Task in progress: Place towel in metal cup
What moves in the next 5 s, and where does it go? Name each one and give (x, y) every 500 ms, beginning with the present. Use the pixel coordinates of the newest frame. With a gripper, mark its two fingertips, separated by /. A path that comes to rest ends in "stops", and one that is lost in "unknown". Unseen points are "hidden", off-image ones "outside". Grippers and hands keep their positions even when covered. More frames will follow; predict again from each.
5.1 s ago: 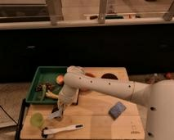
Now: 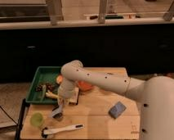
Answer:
gray towel: (57, 111) (57, 112) (55, 114) (53, 116) (54, 117) (56, 119) stops
robot's right gripper: (62, 108)/(60, 107) (60, 109)/(59, 108) (60, 111)/(56, 110) (64, 113)/(49, 110) (66, 113)/(45, 109) (67, 112)/(45, 109) (67, 111)/(46, 108) (68, 108)/(46, 105) (68, 106)/(47, 103) stops

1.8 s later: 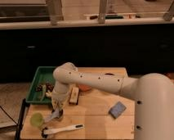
gray towel: (53, 116) (56, 118) stops
robot's right gripper: (66, 113)/(45, 109) (67, 113)/(45, 109) (67, 112)/(46, 108) (68, 110)/(46, 106) (68, 106)/(46, 103) stops

